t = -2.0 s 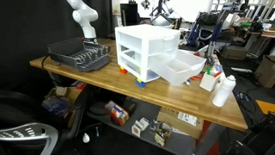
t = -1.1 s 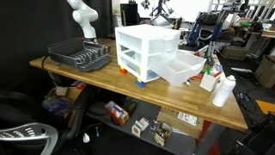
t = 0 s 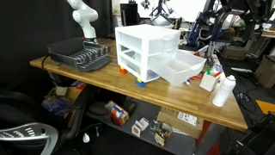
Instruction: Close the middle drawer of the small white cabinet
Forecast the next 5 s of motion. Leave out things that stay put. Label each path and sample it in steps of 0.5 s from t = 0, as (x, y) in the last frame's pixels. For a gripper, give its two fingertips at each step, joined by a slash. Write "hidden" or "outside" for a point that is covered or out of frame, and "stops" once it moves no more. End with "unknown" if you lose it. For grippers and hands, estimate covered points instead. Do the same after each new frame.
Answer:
translucent white plastic drawer: (176, 66) (176, 66) (176, 66) (176, 66) (175, 66) (175, 66) (174, 66) (173, 65) (171, 64) (169, 63) (167, 62)
gripper: (244, 40)/(213, 35) (244, 71)/(209, 63) (228, 82)/(201, 68) (212, 85)/(201, 79) (207, 86)/(207, 86) (210, 82)/(210, 82) (206, 79)/(206, 78) (199, 74)/(199, 74) (196, 72)/(196, 72) (191, 66)/(191, 66) (184, 59)/(184, 59)

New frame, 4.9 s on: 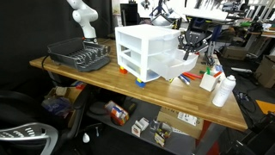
translucent white plastic drawer: (167, 62) (167, 62) (166, 62) (163, 62) (157, 60) (150, 58) (147, 57) (145, 56) stops
gripper: (185, 60)/(185, 60) (186, 56)/(186, 56) (197, 64)/(197, 64) (191, 70)/(191, 70) (184, 68)/(184, 68) (178, 65)/(178, 65) (172, 63)/(171, 63) (166, 62)/(166, 62) (165, 67)/(165, 67) (175, 72)/(175, 72) (162, 63)/(162, 63)

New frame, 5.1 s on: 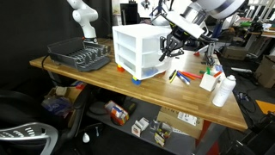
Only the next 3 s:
gripper: (161, 61)/(161, 61) (159, 63)/(159, 63) (159, 60)/(159, 60) (156, 58)/(156, 58) (153, 54)/(153, 54) (155, 62)/(155, 62) (170, 66)/(170, 66)

